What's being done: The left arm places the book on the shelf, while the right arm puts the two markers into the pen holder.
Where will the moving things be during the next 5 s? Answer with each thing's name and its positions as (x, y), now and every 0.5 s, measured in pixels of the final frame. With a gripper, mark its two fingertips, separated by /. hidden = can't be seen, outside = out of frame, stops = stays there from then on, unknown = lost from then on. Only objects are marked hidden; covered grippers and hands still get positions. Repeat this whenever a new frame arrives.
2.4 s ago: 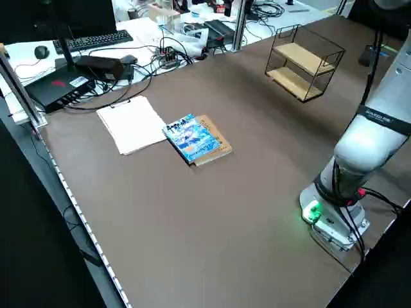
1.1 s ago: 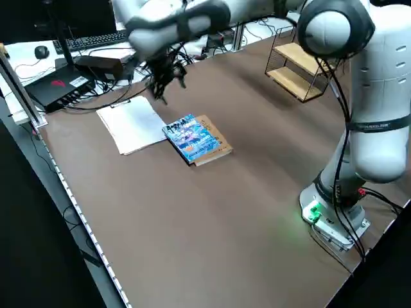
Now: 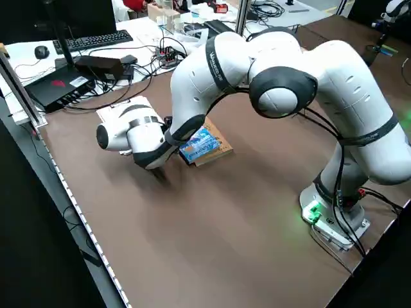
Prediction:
blue book: (191, 138) (192, 137) (193, 136) (187, 131) (187, 126) (204, 107) (232, 79) (261, 52) hidden hidden hidden
tan book: (204, 141) (203, 141) (202, 141) (192, 143) (186, 143) stops
blue marker: (383, 53) (378, 42) (373, 32) (370, 24) (375, 13) hidden hidden hidden hidden hidden hidden
left gripper: (176, 149)/(180, 131) (178, 146)/(182, 132) (181, 144)/(183, 133) (180, 133)/(181, 127) (181, 127)/(184, 122) (199, 110)/(201, 105) (227, 83)/(229, 78) (255, 56)/(256, 51) (274, 49)/(275, 44) (288, 47)/(290, 42) (295, 47)/(297, 42)
right gripper: (376, 49)/(381, 47) (371, 40)/(375, 38) (367, 30)/(370, 28) (365, 21)/(368, 19) (369, 16)/(372, 13) (372, 14)/(375, 11) (372, 14)/(375, 12) (372, 14)/(376, 12) outside outside (381, 46)/(386, 42)

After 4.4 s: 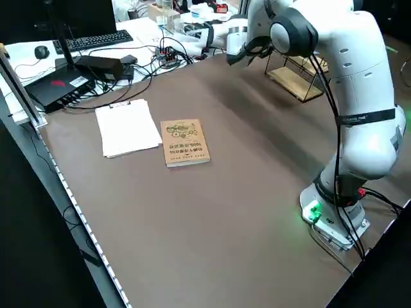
green marker: (389, 47) (389, 47) (388, 44) (387, 39) (387, 34) hidden hidden (379, 13) (376, 29) (374, 45) (373, 50)
left gripper: (287, 47)/(288, 42) (294, 47)/(295, 42) (294, 51)/(296, 45) (293, 56)/(295, 48) (292, 61)/(294, 52) (284, 65)/(289, 50) (257, 71)/(267, 54) (235, 65)/(246, 50) (230, 44)/(237, 34) (225, 23)/(229, 17) (223, 17)/(226, 11)
right gripper: outside (381, 46)/(386, 42) (381, 42)/(385, 39) (381, 37)/(384, 34) (380, 32)/(383, 30) (376, 20)/(379, 18) (378, 11)/(381, 8) (382, 6)/(385, 3) outside outside outside

